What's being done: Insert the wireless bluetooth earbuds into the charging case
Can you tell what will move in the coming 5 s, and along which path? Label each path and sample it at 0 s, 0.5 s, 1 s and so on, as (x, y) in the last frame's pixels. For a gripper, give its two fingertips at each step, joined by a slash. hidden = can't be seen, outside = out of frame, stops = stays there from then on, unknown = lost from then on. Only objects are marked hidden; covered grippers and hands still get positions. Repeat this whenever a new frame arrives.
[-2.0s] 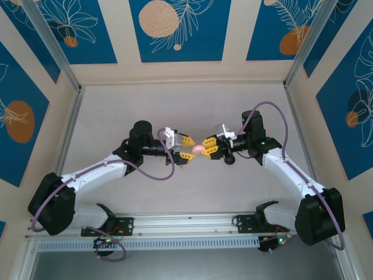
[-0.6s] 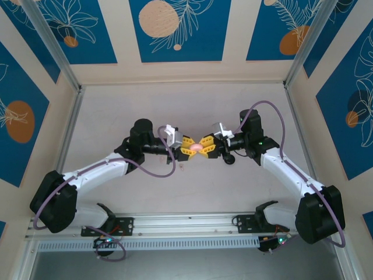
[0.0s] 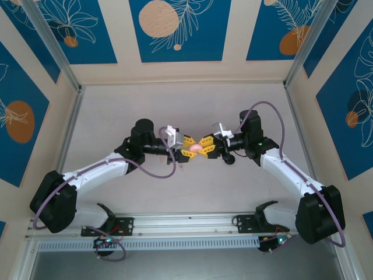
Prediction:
pink charging case: (196, 148) (196, 147) (196, 147) (195, 149) (195, 153) (190, 153) (187, 153) (188, 153) (188, 151) (188, 149) (188, 147)
robot's left gripper: (197, 147)/(197, 155) (197, 148)/(197, 153) (197, 148)/(197, 152) (196, 152)/(196, 155) (195, 153)/(196, 157) (188, 154)/(188, 157) (189, 154)/(189, 157) (189, 154)/(189, 157) (189, 152)/(189, 155) (189, 149)/(190, 156) (190, 146)/(191, 152)
robot's right gripper: (199, 151)/(198, 147) (199, 151)/(198, 146) (199, 153)/(197, 144) (197, 150)/(197, 141) (197, 144)/(198, 136) (199, 130)/(201, 122) (191, 149)/(192, 139) (190, 152)/(189, 144) (189, 152)/(188, 146) (189, 149)/(189, 146) (190, 149)/(189, 146)

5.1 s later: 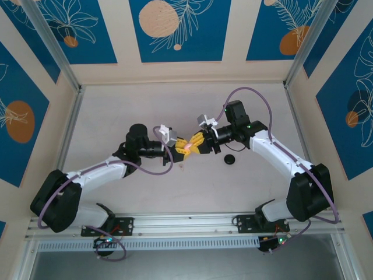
pink charging case: (188, 147) (189, 146) (189, 145) (186, 144) (161, 137) (138, 137) (132, 138) (132, 136) (132, 136) (132, 136) (144, 141)
robot's left gripper: (190, 147)/(191, 152) (190, 147)/(191, 152) (190, 149)/(190, 152) (188, 148)/(188, 151) (164, 141)/(165, 143) (140, 142)/(142, 142) (134, 143)/(137, 143) (133, 141)/(136, 141) (133, 140)/(135, 140) (133, 140)/(136, 140) (137, 141)/(140, 142)
robot's right gripper: (190, 148)/(189, 145) (190, 147)/(189, 144) (191, 145)/(190, 138) (195, 133)/(197, 128) (190, 135)/(195, 133) (170, 144)/(177, 145) (161, 154)/(167, 154) (159, 157)/(165, 158) (160, 159)/(165, 159) (162, 159)/(165, 159) (179, 159)/(181, 160)

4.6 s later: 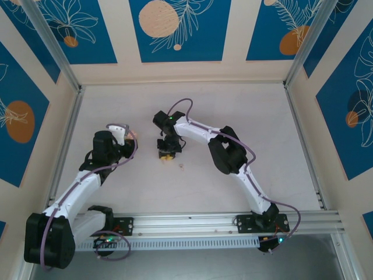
pink charging case: (132, 136) (148, 143) (164, 150) (172, 151) (175, 150) stops
robot's left gripper: (133, 140)/(136, 140) (142, 145)/(144, 146) (164, 155)/(166, 156) (174, 156)/(176, 158) (177, 153)/(178, 155) stops
robot's right gripper: (164, 159)/(167, 159) (181, 158)/(184, 158) (185, 149)/(187, 150) (186, 143)/(188, 144) (180, 145)/(182, 145) (178, 145)/(180, 144) (179, 146)/(181, 145) (179, 146)/(181, 146) (178, 149)/(180, 148) (176, 151)/(180, 148) (176, 147)/(183, 143)

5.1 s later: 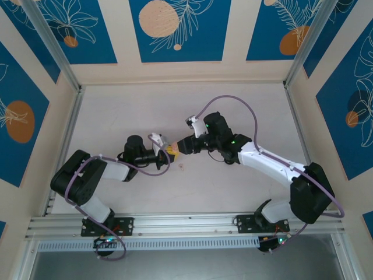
pink charging case: (176, 148) (176, 148) (176, 148) (176, 148) (176, 148) (176, 150) (175, 151) (175, 151) (170, 148) (166, 148) (162, 150)
pink earbud: hidden (178, 149) (177, 149) (177, 149) (177, 150) (177, 151) (176, 152) (176, 152) (171, 149) (167, 150) (164, 151)
robot's left gripper: (178, 151)/(179, 153) (179, 152)/(179, 154) (179, 151)/(179, 154) (178, 151)/(179, 154) (178, 152)/(179, 154) (178, 153)/(179, 156) (178, 154)/(179, 156) (178, 154)/(179, 157) (172, 151)/(174, 153) (162, 152)/(163, 154) (159, 155)/(161, 157)
robot's right gripper: (177, 145)/(184, 141) (181, 146)/(185, 145) (180, 151)/(183, 151) (180, 150)/(181, 150) (179, 148)/(180, 148) (177, 151)/(178, 151) (175, 152)/(176, 151) (175, 150)/(177, 149) (187, 146)/(191, 146) (182, 159)/(188, 158) (178, 166)/(185, 165)

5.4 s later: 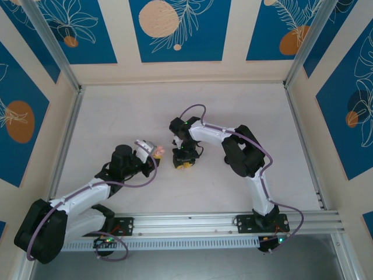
pink charging case: (159, 151) (161, 154) (166, 156) (171, 156) (173, 153) (174, 151) (174, 150) (174, 149) (173, 149) (169, 146) (162, 143)
pink earbud: (161, 152) (163, 155) (167, 157) (172, 157) (174, 155) (174, 152) (174, 151) (174, 150) (173, 150) (170, 148) (163, 145)
pink earbud: (181, 167) (183, 168) hidden hidden hidden hidden hidden hidden hidden (180, 133) (180, 134)
robot's left gripper: (159, 155)/(160, 157) (160, 158)/(162, 159) (165, 159)/(167, 161) (172, 161)/(174, 162) (176, 157)/(177, 159) (176, 155)/(178, 157) (176, 154)/(178, 156) (177, 154)/(178, 155) (177, 153)/(178, 155) (173, 151)/(175, 152) (158, 146)/(160, 147)
robot's right gripper: (179, 168)/(185, 167) (180, 168)/(184, 167) (187, 165)/(190, 165) (186, 154)/(188, 154) (180, 148)/(182, 148) (178, 149)/(180, 149) (176, 149)/(179, 149) (176, 147)/(179, 147) (174, 148)/(177, 148) (181, 141)/(184, 141) (181, 131)/(187, 132)

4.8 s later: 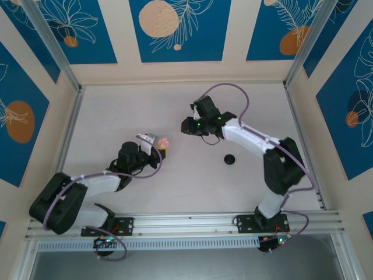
pink charging case: (163, 143) (159, 144) (155, 145) (152, 145) (153, 145) (152, 146) (152, 146) (154, 147) (158, 150) (163, 152) (170, 157)
pink earbud: (164, 145) (161, 145) (157, 146) (154, 146) (154, 147) (154, 147) (154, 147) (156, 148) (160, 151) (164, 154) (171, 159)
robot's left gripper: (164, 147)/(166, 148) (154, 150)/(156, 151) (153, 150)/(155, 151) (153, 150)/(155, 151) (152, 150)/(155, 151) (152, 150)/(154, 152) (152, 151)/(154, 152) (152, 151)/(154, 152) (154, 152)/(156, 153) (163, 157)/(165, 158) (175, 160)/(176, 162)
robot's right gripper: (183, 129)/(188, 129) (173, 126)/(180, 126) (174, 130)/(181, 130) (174, 137)/(180, 136) (175, 132)/(182, 132) (175, 134)/(181, 134) (173, 137)/(178, 138) (174, 139)/(178, 139) (175, 139)/(178, 139) (186, 148)/(188, 148) (188, 148)/(190, 147)

